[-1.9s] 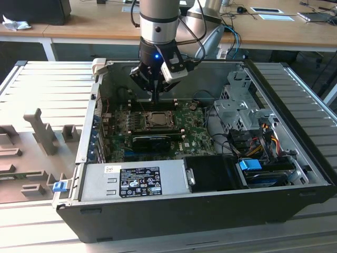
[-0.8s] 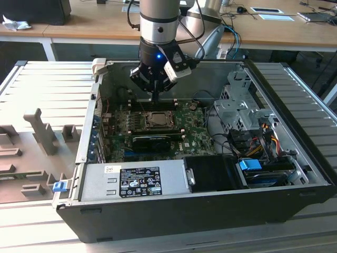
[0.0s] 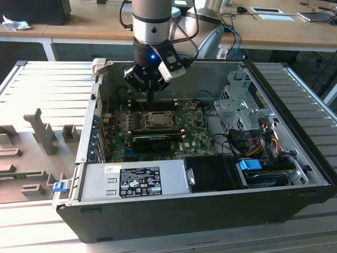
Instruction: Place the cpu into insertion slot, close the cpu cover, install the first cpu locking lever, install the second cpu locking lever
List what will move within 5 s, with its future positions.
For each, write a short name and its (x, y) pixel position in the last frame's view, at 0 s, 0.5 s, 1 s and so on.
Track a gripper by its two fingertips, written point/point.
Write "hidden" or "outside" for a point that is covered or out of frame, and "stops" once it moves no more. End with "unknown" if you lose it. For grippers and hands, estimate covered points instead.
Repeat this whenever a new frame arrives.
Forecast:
gripper: (150, 102)/(148, 102) (147, 102)/(146, 102) (141, 102)/(141, 102) (138, 104)/(138, 104) (136, 104)/(136, 104) (136, 104)/(136, 104) (136, 104)/(136, 104) (135, 104)/(135, 104) (133, 105)/(133, 105) (133, 104)/(133, 104) (133, 101)/(133, 101)

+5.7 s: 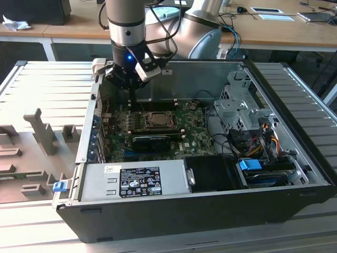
metal cpu locking lever: (142, 106) (142, 106) (143, 106) (143, 106) (143, 105) (144, 105) (144, 105) (146, 105) (150, 106) (153, 106) (156, 107)
gripper: (133, 99)/(133, 99) (133, 99)/(133, 99) (135, 99)/(135, 99) (136, 99)/(136, 99) (137, 99)/(137, 99) (138, 99)/(138, 99) (139, 99)/(139, 99) (140, 99)/(140, 99) (141, 99)/(141, 99) (146, 99)/(146, 99) (149, 99)/(148, 99)

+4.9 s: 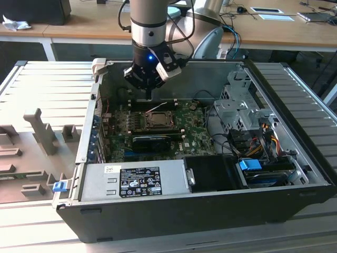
gripper: (148, 99)/(148, 99) (149, 99)/(149, 99) (149, 99)/(149, 99) (150, 98)/(150, 98) (151, 98)/(151, 98) (152, 99)/(152, 99) (156, 101)/(156, 101) (158, 103)/(158, 103) (159, 104)/(159, 104) (161, 105)/(161, 105) (162, 107)/(162, 107)

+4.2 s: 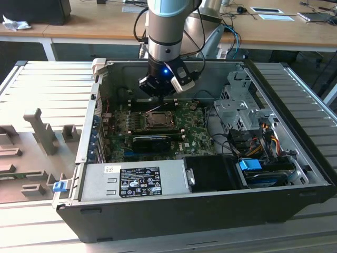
gripper: (160, 104)/(160, 104) (161, 106)/(161, 106) (163, 107)/(163, 107) (163, 108)/(163, 108) (163, 109)/(163, 109) (163, 110)/(163, 110) (163, 111)/(163, 111) (163, 110)/(163, 110) stops

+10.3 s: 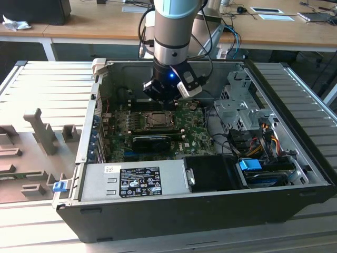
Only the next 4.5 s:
gripper: (165, 109)/(165, 109) (165, 109)/(165, 109) (165, 108)/(165, 108) (165, 107)/(165, 107) (166, 110)/(166, 110) (166, 109)/(166, 109) (166, 113)/(166, 113) (167, 119)/(167, 119) (163, 120)/(163, 120) (163, 120)/(163, 120)

